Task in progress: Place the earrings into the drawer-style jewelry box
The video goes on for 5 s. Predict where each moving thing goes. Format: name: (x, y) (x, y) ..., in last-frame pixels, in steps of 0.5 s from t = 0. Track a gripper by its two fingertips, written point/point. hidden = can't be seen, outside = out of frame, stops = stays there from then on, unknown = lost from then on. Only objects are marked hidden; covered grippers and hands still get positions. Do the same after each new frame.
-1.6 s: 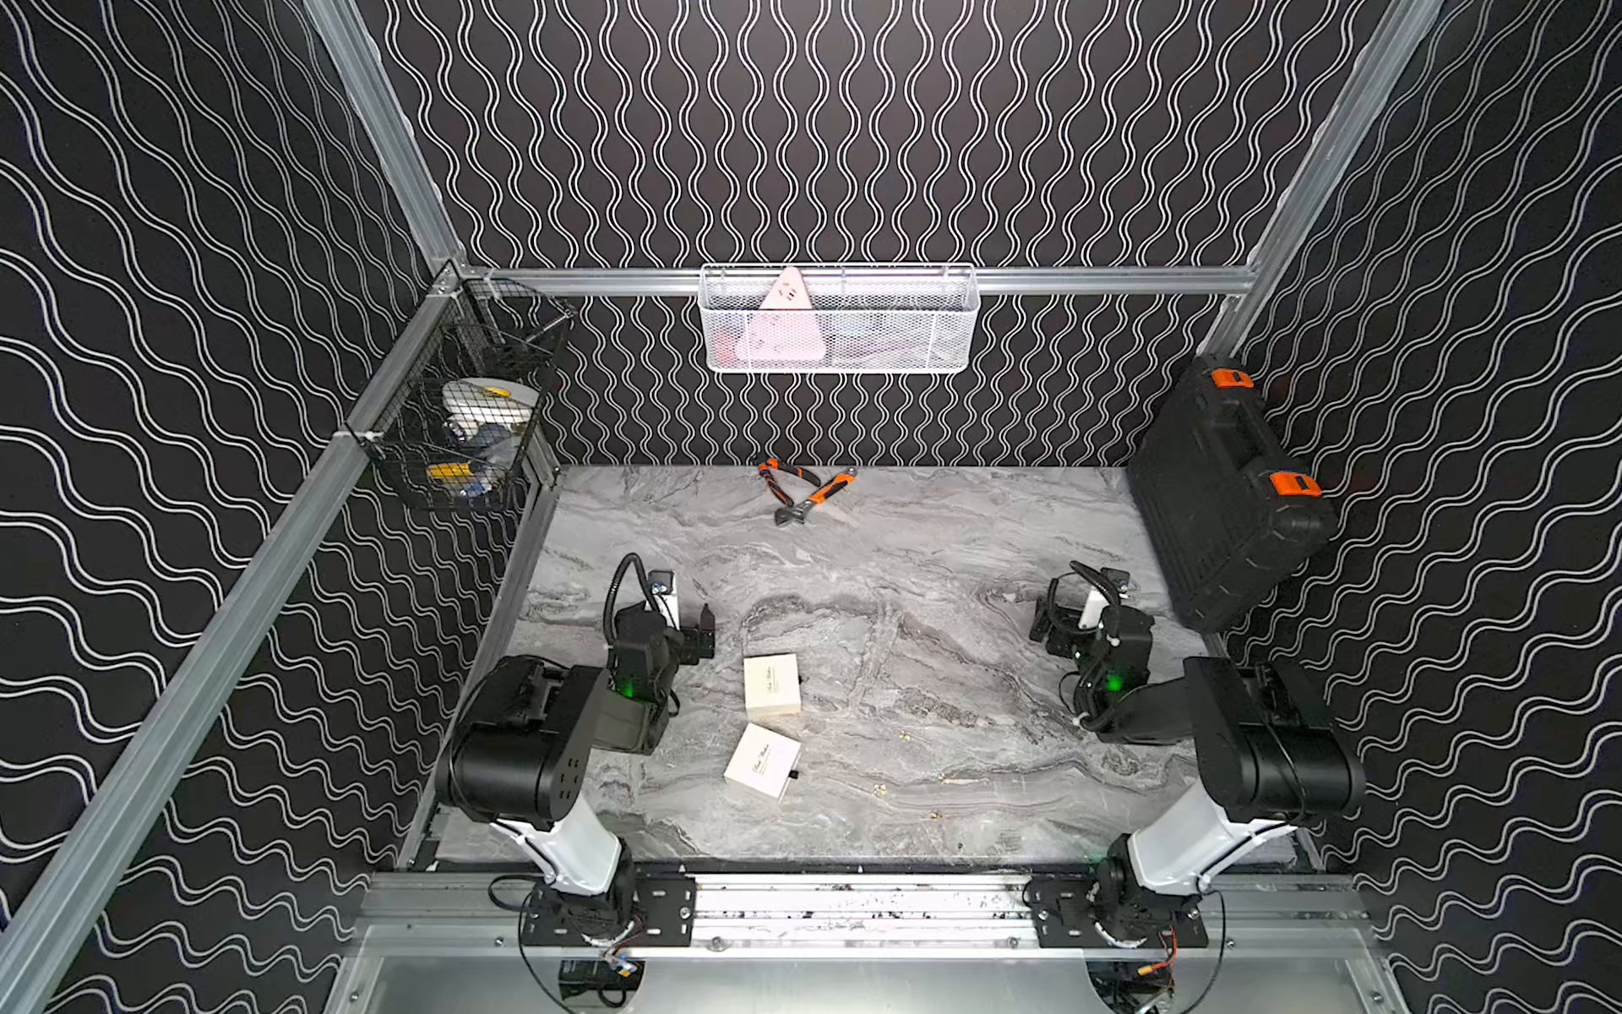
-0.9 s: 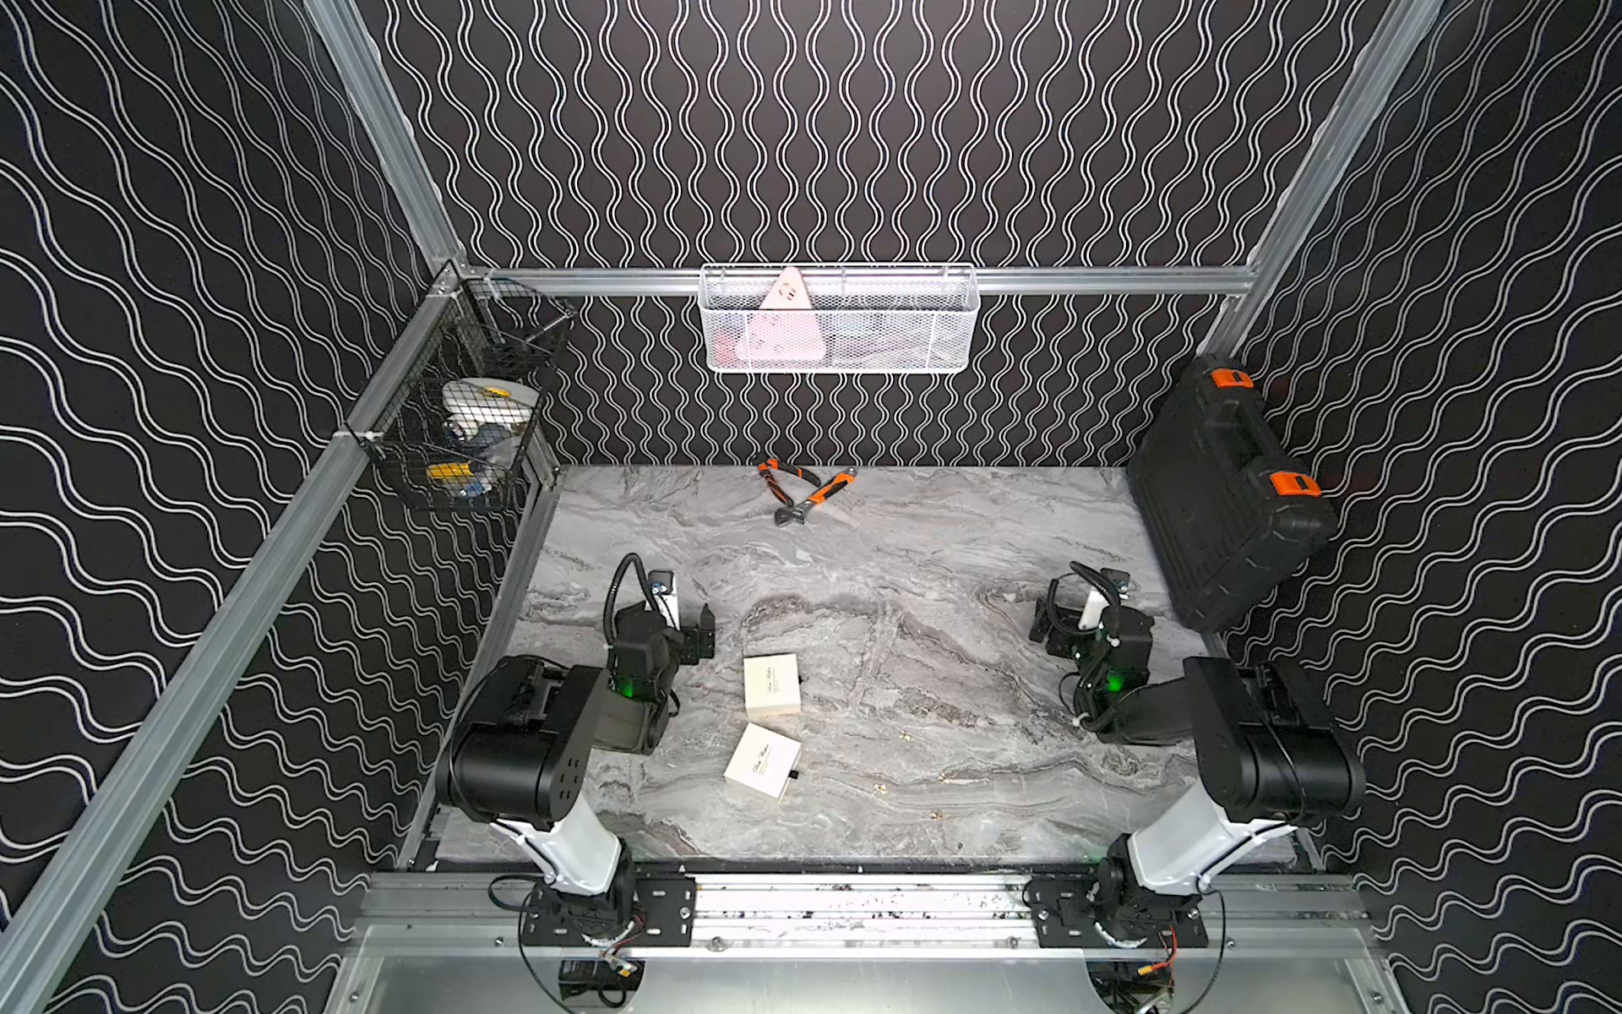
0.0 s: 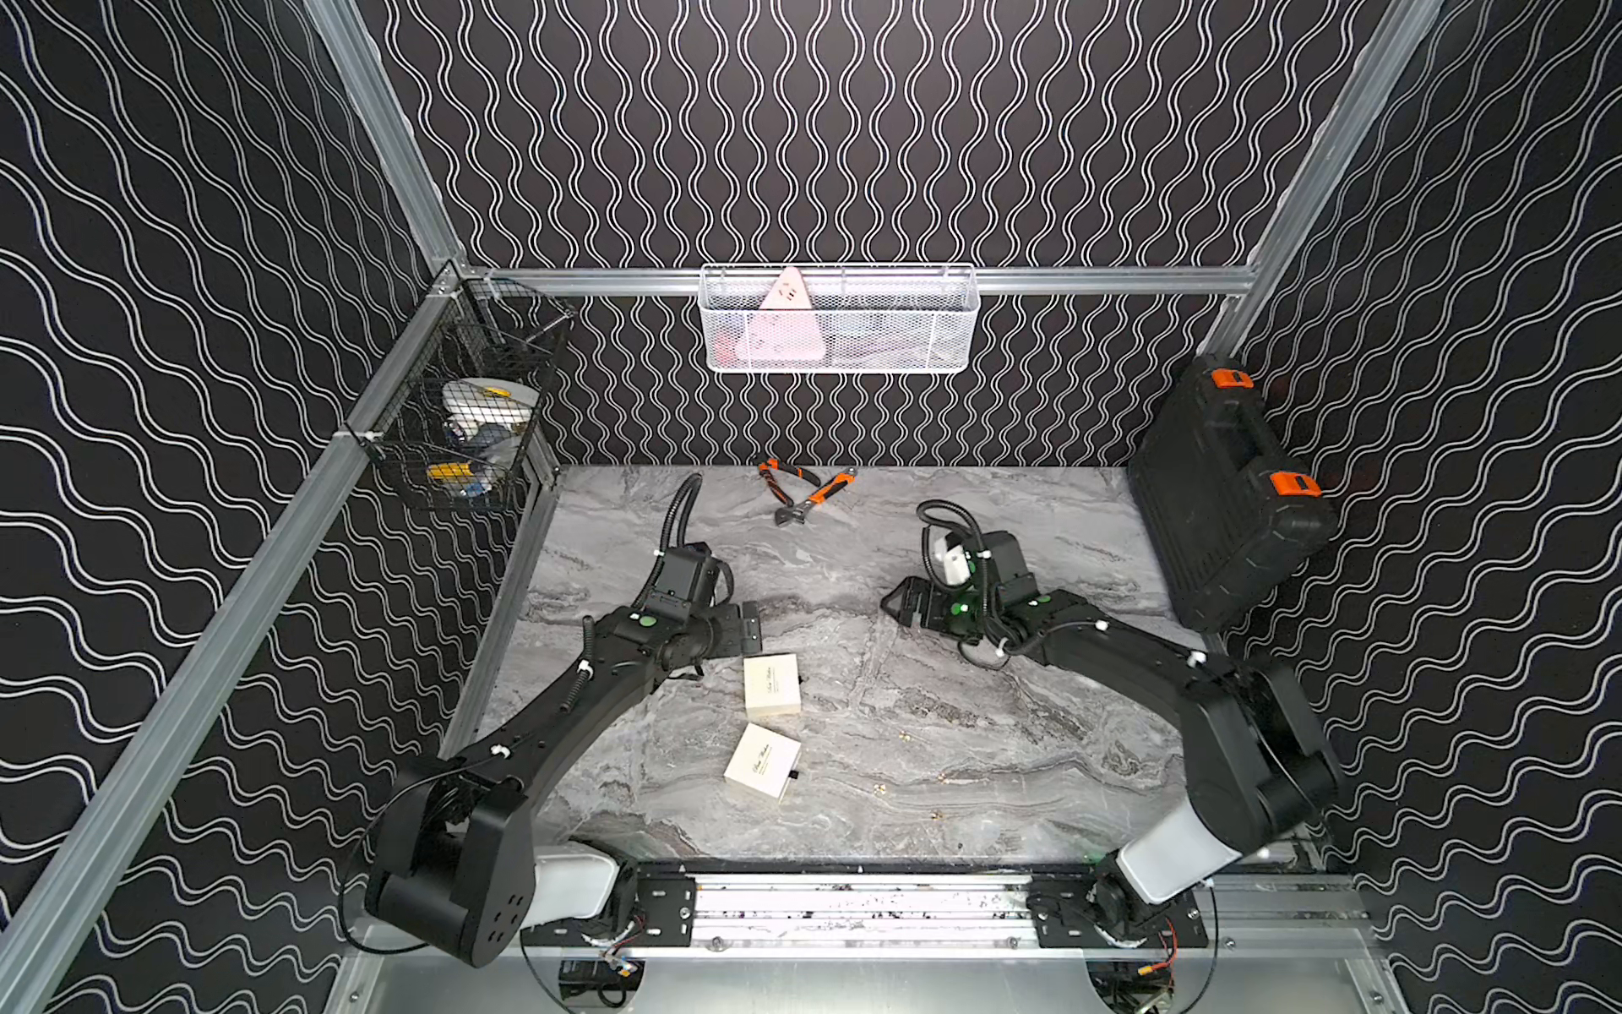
cream drawer-style jewelry box: (770, 684) (781, 681) (791, 678) (800, 673) stops
robot's left gripper: (695, 633)/(758, 626) (729, 705)/(786, 690) (766, 689)/(821, 679) (770, 678)/(825, 669) (770, 673)/(825, 667) (761, 682)/(817, 678) stops
robot's right gripper: (883, 603)/(928, 618) (821, 669)/(843, 680) (828, 678)/(846, 685) (833, 669)/(849, 675) (838, 668)/(849, 673) (836, 664)/(843, 667) stops

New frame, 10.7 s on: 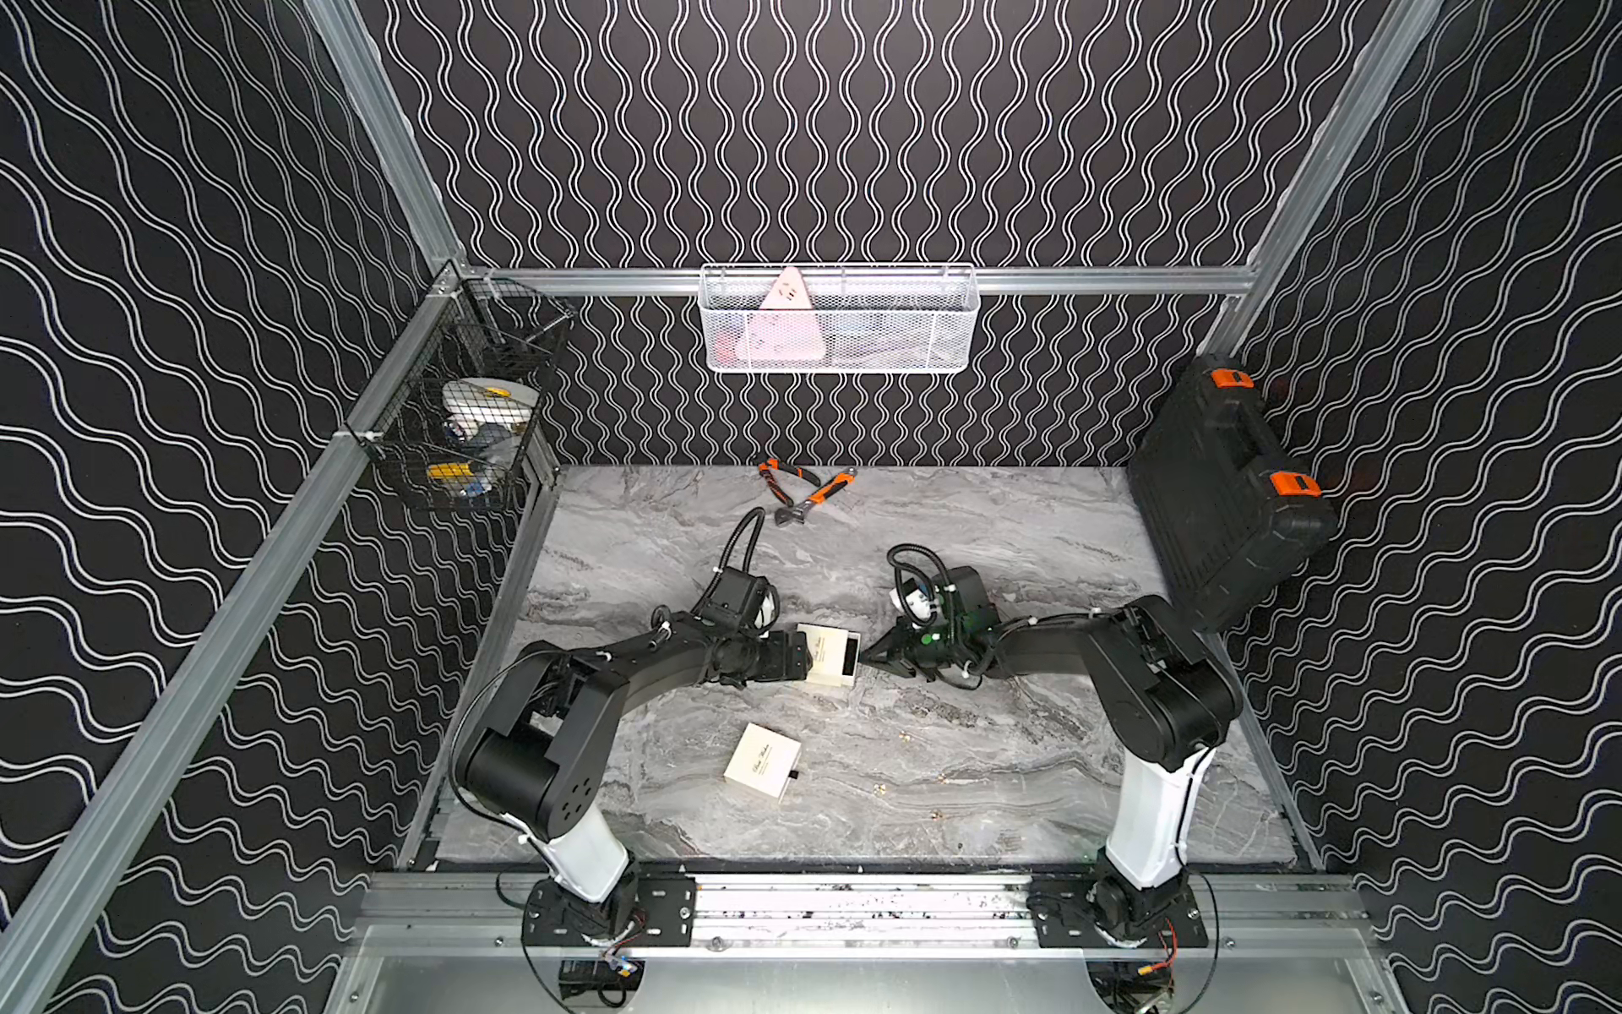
small earring: (905, 745) (905, 745) (905, 745) (905, 745) (905, 745) hidden hidden hidden hidden hidden (902, 659)
robot's left gripper: (754, 675)/(807, 671) (756, 668)/(808, 664) (756, 667)/(809, 663) (756, 660)/(811, 656) (773, 708)/(833, 713) (794, 713)/(852, 719) (755, 715)/(814, 711) (755, 718)/(813, 714) (758, 715)/(816, 711) (821, 685)/(867, 726) (864, 658)/(892, 712)
robot's right gripper: (861, 658)/(862, 659) (886, 664)/(887, 664) (890, 667)/(891, 668) (890, 664)/(902, 672) (917, 684)/(937, 690) (906, 732)/(926, 728) (893, 733)/(906, 727) (902, 735)/(907, 733) (910, 734)/(911, 734) (914, 669)/(915, 670) (905, 658)/(905, 658)

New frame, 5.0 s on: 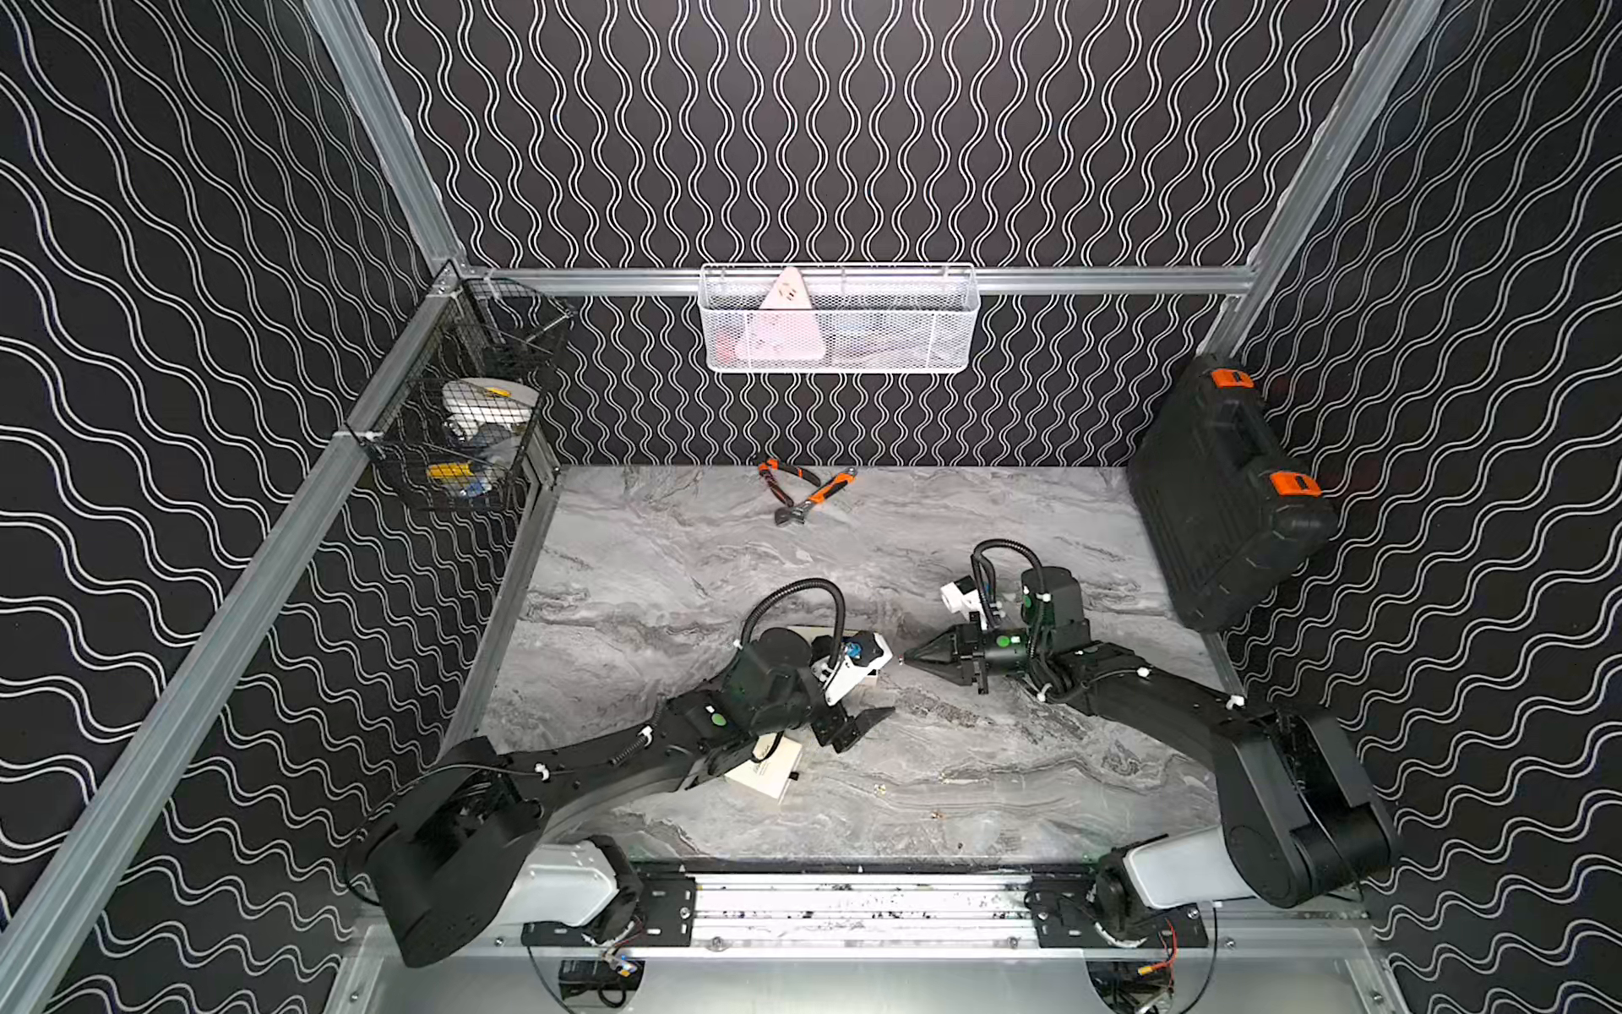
robot's left gripper: (864, 658)/(892, 712) (893, 658)/(908, 700) (887, 658)/(900, 694) (887, 660)/(897, 689) (886, 666)/(893, 682) (888, 668)/(893, 681) (879, 664)/(885, 675) (874, 635)/(884, 640) (857, 649)/(868, 650) stops
robot's right gripper: (905, 658)/(905, 658) (904, 657)/(904, 658) (897, 663)/(897, 663) (893, 666)/(893, 667) (891, 669)/(892, 669) (891, 670)/(891, 671) (892, 660)/(895, 676) (914, 643)/(929, 660) (925, 653)/(970, 676) stops

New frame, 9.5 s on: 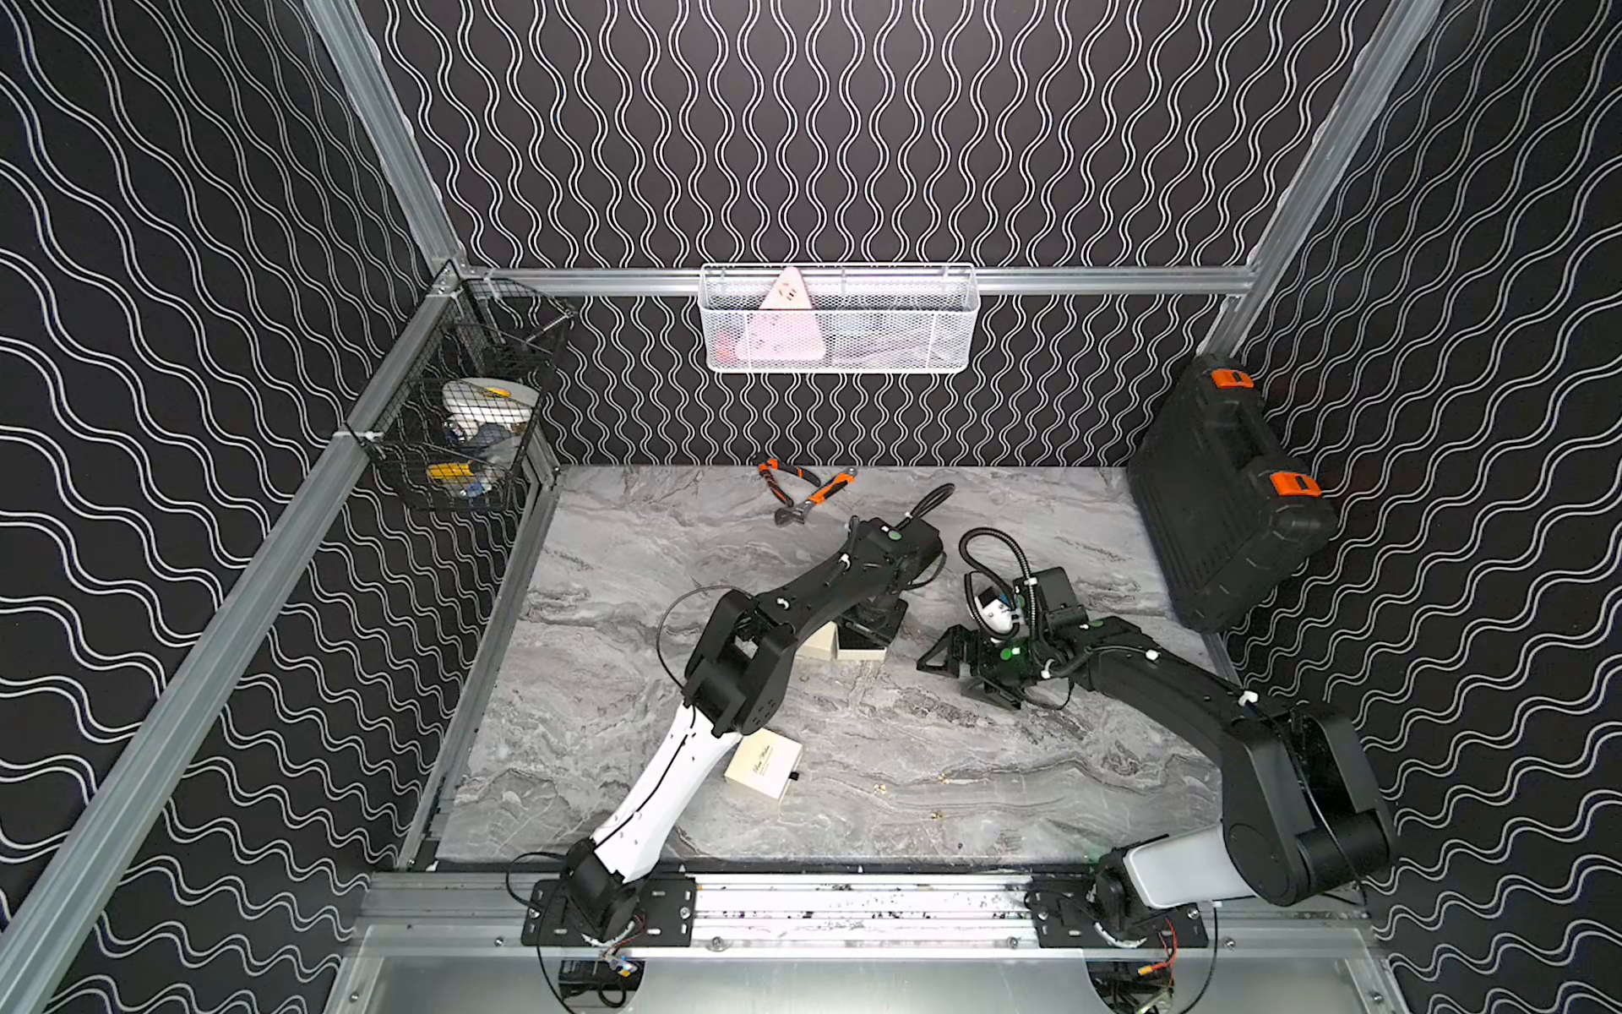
robot's left gripper: (841, 621)/(873, 636) (849, 616)/(882, 630) (848, 599)/(902, 616) (803, 706)/(867, 723) (808, 724)/(870, 739) (808, 730)/(870, 745) (807, 730)/(869, 744) (806, 728)/(869, 743) (813, 694)/(875, 714) (812, 667)/(870, 699) (791, 691)/(851, 718)
robot's right gripper: (920, 666)/(961, 690) (919, 666)/(960, 691) (925, 670)/(963, 689) (926, 775)/(959, 770) (942, 772)/(954, 770) (942, 773)/(951, 771) (943, 774)/(946, 773) (944, 774)/(945, 774) (944, 749)/(945, 749) (938, 756)/(952, 754) (936, 773)/(953, 768)

